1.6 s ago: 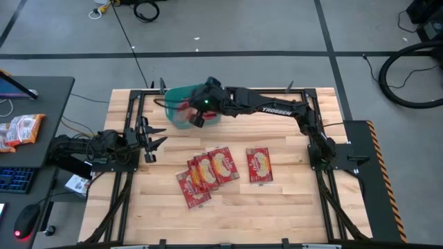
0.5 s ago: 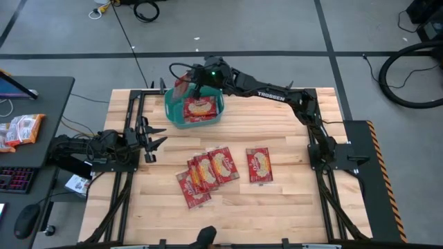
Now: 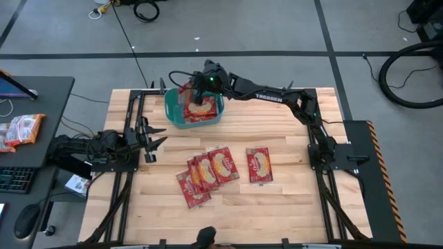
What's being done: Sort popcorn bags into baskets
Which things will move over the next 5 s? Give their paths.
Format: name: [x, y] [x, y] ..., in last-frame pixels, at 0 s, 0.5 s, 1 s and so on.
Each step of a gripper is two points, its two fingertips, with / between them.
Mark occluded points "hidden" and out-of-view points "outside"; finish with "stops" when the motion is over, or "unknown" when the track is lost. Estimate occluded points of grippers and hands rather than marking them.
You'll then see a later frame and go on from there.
red popcorn bag: [186, 93] [190, 100] [195, 106] stops
red popcorn bag: [206, 172] [206, 172] [206, 172] [206, 172] [206, 172] [206, 172] [206, 172] [207, 171] [210, 170] [214, 173] [217, 170]
robot's left gripper: [166, 129]/[168, 136] [166, 127]/[168, 134] [166, 127]/[168, 134] [166, 127]/[168, 134] [166, 127]/[168, 134] [165, 126]/[168, 132] [166, 125]/[168, 132] [167, 125]/[169, 132] [169, 130]/[171, 137] [180, 148]/[179, 155] [194, 150]/[192, 161]
robot's right gripper: [189, 79]/[189, 79] [189, 88]/[189, 88] [209, 97]/[210, 93] [203, 96]/[204, 91] [198, 142]/[200, 136] [197, 178]/[200, 168] [197, 189]/[201, 178] [204, 190]/[207, 180] [207, 185]/[207, 185] [210, 177]/[210, 177] [210, 166]/[210, 166]

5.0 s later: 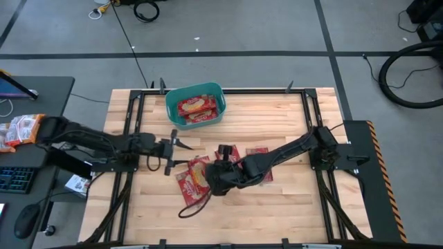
red popcorn bag: [217, 170] [215, 163] [213, 156] [210, 149] [204, 130] [198, 111] [200, 103] stops
robot's left gripper: [194, 150]/[192, 161] [204, 153]/[202, 162] [206, 154]/[206, 156] [204, 147]/[204, 149] [200, 136]/[200, 137] [191, 109]/[192, 111] [191, 100]/[192, 101] [194, 101]/[197, 107] [200, 122]/[201, 130] [193, 154]/[192, 162] [194, 170]/[190, 180]
robot's right gripper: [210, 166]/[210, 166] [205, 156]/[205, 156] [206, 154]/[206, 154] [222, 151]/[225, 143] [234, 149]/[240, 140] [244, 151]/[250, 144] [241, 145]/[247, 139] [240, 147]/[246, 141] [239, 150]/[245, 144] stops

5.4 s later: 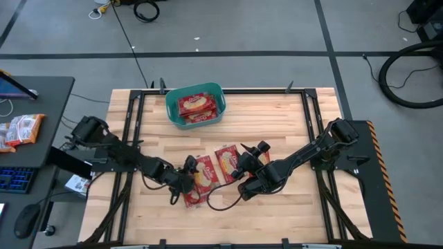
red popcorn bag: [205, 174] [205, 169] [205, 164] [205, 159] [202, 139] [199, 118] [197, 105] [196, 105] stops
robot's left gripper: [199, 172]/[193, 181] [200, 171]/[197, 177] [201, 173]/[201, 173] [200, 156]/[200, 156] [196, 118]/[196, 118] [186, 98]/[186, 98] [189, 99]/[192, 103] [198, 147]/[195, 154] [187, 169]/[181, 177] [190, 179]/[182, 186] [189, 182]/[181, 188]

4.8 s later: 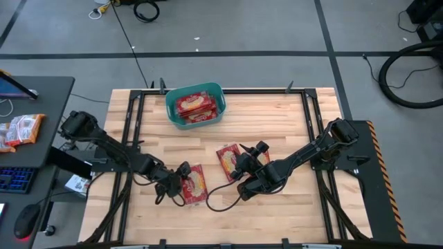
red popcorn bag: [193, 185] [194, 183] [194, 166] [194, 137] [194, 109] [193, 102] stops
robot's left gripper: [189, 181]/[181, 187] [191, 183]/[184, 189] [187, 183]/[187, 184] [196, 154]/[196, 154] [192, 113]/[192, 113] [188, 103]/[189, 105] [201, 122]/[201, 130] [201, 137]/[201, 143] [195, 138]/[195, 144] [192, 139]/[192, 145] [186, 141]/[187, 147]
robot's right gripper: [234, 150]/[240, 144] [234, 151]/[239, 144] [234, 151]/[239, 145] [234, 151]/[239, 145] [234, 151]/[239, 145] [234, 151]/[239, 145] [233, 153]/[238, 147] [223, 166]/[227, 159] [220, 169]/[224, 162] [226, 172]/[231, 165] [227, 173]/[232, 165]

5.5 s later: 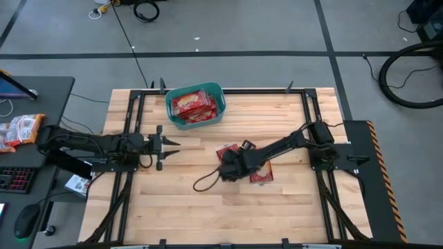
red popcorn bag: [231, 162] [224, 162] [217, 162] [215, 162] [215, 162] [215, 162] [212, 162] [209, 162] [208, 162] stops
robot's left gripper: [180, 145]/[180, 151] [179, 155]/[178, 161] [179, 159]/[178, 165] [184, 161]/[182, 169] [188, 164]/[186, 172] [192, 164]/[191, 172] [194, 165]/[192, 173] [195, 168]/[192, 176] [196, 159]/[195, 167] [195, 160]/[194, 168] [194, 166]/[192, 174]
robot's right gripper: [234, 161]/[238, 154] [209, 163]/[210, 156] [218, 163]/[219, 155] [230, 160]/[232, 153] [214, 175]/[215, 168] [228, 155]/[230, 149] [222, 178]/[223, 171] [221, 169]/[222, 162] [214, 175]/[214, 166] [213, 170]/[212, 162] [211, 166]/[211, 165]

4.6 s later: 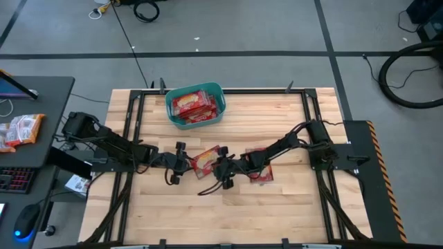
red popcorn bag: [208, 162] [205, 163] [202, 165] [202, 157] [204, 134] [201, 109] [193, 100] [190, 102] stops
robot's left gripper: [195, 161]/[193, 169] [194, 166]/[192, 174] [194, 162]/[192, 171] [193, 165]/[193, 166] [194, 139]/[195, 140] [190, 111]/[190, 112] [184, 102]/[185, 104] [179, 99]/[183, 105] [169, 96]/[173, 101] [168, 101]/[172, 107] [190, 133]/[190, 139]
robot's right gripper: [213, 169]/[212, 163] [210, 167]/[210, 166] [204, 168]/[205, 167] [201, 170]/[202, 167] [217, 144]/[219, 139] [223, 146]/[226, 142] [223, 147]/[225, 142] [223, 148]/[225, 143] [221, 149]/[224, 144] [223, 155]/[225, 150] [246, 162]/[249, 158]

